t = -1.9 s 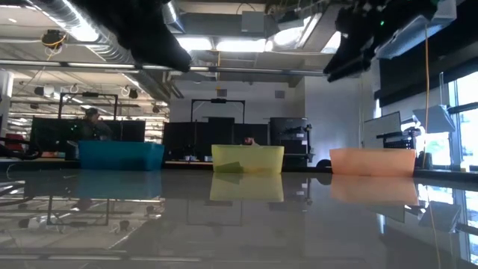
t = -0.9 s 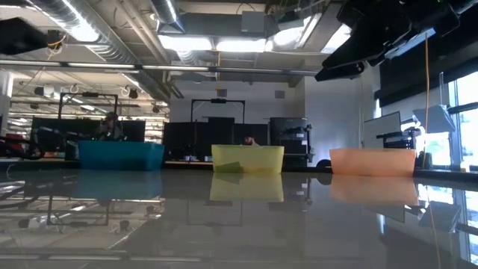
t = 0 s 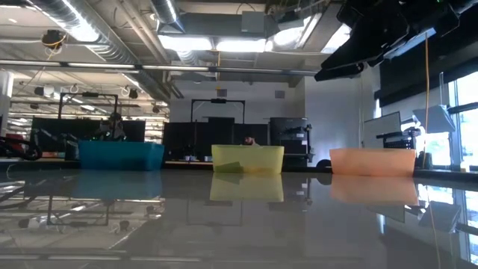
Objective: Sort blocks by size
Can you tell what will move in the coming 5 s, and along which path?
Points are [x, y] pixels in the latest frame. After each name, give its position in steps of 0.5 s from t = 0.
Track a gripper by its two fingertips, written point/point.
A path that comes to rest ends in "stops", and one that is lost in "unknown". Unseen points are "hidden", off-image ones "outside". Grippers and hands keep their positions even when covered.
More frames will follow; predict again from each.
red rectangular block: hidden hidden hidden hidden hidden hidden [33, 134] [168, 97] [222, 78] [226, 78] [233, 92]
robot's left gripper: outside outside outside outside outside outside [35, 144]/[25, 138] [169, 105]/[169, 99] [223, 83]/[227, 78] [227, 80]/[232, 77] [232, 95]/[237, 94]
robot's right gripper: [321, 68]/[315, 79] [321, 68]/[315, 78] [321, 68]/[315, 79] [321, 68]/[315, 79] [321, 68]/[315, 79] [321, 68]/[315, 78] [321, 68]/[315, 79] [321, 68]/[315, 79] [320, 69]/[315, 79] [316, 81]/[312, 89] [311, 87]/[308, 94]

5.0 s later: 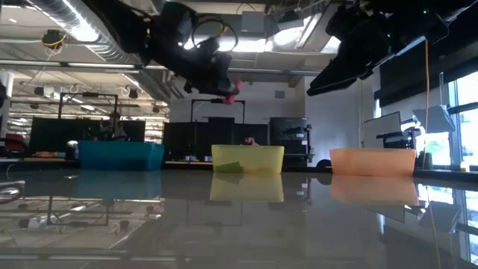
red rectangular block: [233, 92] [242, 126] [251, 161] [257, 167] stops
robot's left gripper: [232, 95]/[237, 94] [243, 114]/[248, 114] [240, 123]/[250, 123] [229, 77]/[235, 75] [168, 76]/[161, 67] [93, 64]/[78, 43] outside outside outside outside outside

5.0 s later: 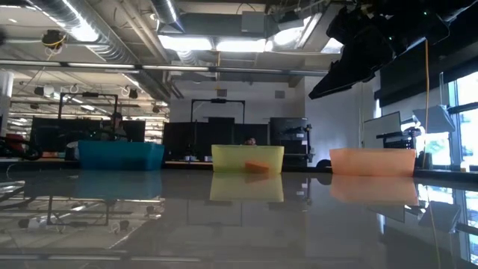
green block: hidden hidden [163, 45] [217, 36] [236, 62] [251, 71] [252, 73] [253, 74] [257, 72] [283, 68] [326, 91]
robot's left gripper: outside outside [171, 56]/[166, 45] [221, 40]/[220, 34] [243, 72]/[244, 76] [254, 74]/[256, 79] [255, 72]/[257, 77] [256, 71]/[258, 78] [236, 51]/[237, 61] [187, 72]/[186, 77] [173, 95]/[174, 101]
robot's right gripper: [314, 92]/[310, 97] [314, 92]/[310, 97] [312, 89]/[308, 95] [292, 62]/[289, 79] [263, 54]/[266, 81] [252, 57]/[255, 85] [232, 60]/[237, 85] [234, 70]/[237, 83] [238, 63]/[240, 76] [266, 61]/[269, 71] [323, 98]/[330, 99]

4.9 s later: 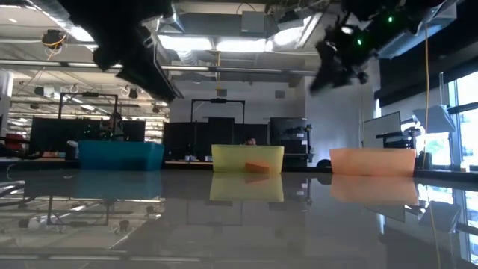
green block: [320, 84] [352, 119] [361, 144] hidden hidden hidden hidden hidden hidden hidden hidden
robot's left gripper: [174, 92]/[174, 98] [175, 99]/[176, 104] [175, 99]/[176, 104] [192, 86]/[195, 89] [159, 86]/[156, 79] outside outside outside outside outside outside
robot's right gripper: [311, 90]/[317, 92] [346, 122]/[354, 121] [351, 142]/[359, 140] [313, 103]/[319, 105] [294, 79]/[297, 88] [288, 97]/[292, 100] [288, 108]/[291, 109] stops

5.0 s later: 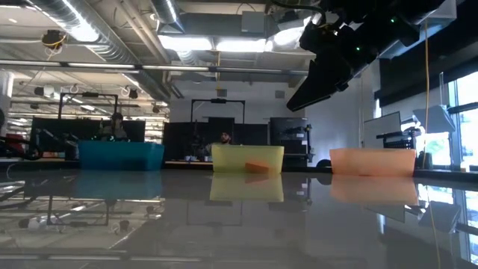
plain wooden block: hidden hidden hidden [124, 75] [173, 35] hidden hidden hidden hidden hidden hidden
robot's left gripper: outside outside outside [40, 103]/[32, 87] [195, 29]/[193, 15] outside outside outside outside outside outside
robot's right gripper: [288, 108]/[291, 110] [289, 109]/[291, 109] [297, 99]/[299, 100] [320, 58]/[320, 66] [299, 56]/[298, 72] [252, 14]/[251, 23] outside outside outside outside outside

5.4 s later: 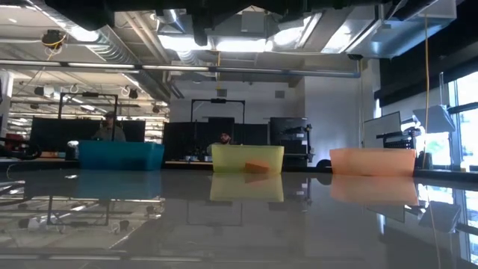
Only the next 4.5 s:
robot's left gripper: outside outside [229, 16]/outside [206, 20]/outside outside outside [31, 29]/outside outside outside outside
robot's right gripper: outside [251, 1]/[253, 0] [271, 37]/[274, 34] [285, 87]/[284, 85] [292, 94]/[290, 93] [305, 99]/[301, 100] [305, 105]/[302, 106] [305, 114]/[302, 115] stops

